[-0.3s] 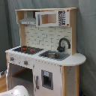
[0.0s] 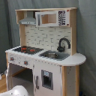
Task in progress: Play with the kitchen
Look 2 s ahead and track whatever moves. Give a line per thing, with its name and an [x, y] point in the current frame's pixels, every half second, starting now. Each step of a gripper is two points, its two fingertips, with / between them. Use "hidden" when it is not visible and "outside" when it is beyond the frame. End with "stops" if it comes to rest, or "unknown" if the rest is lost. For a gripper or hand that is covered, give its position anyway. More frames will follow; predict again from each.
white toy oven door: [8, 83] [8, 83] [9, 83] [14, 83] [19, 82]
gripper: outside/[2, 72] [0, 66]/[3, 74] [5, 68]/[7, 76] [11, 72]/[13, 80] [20, 71]/[22, 80]

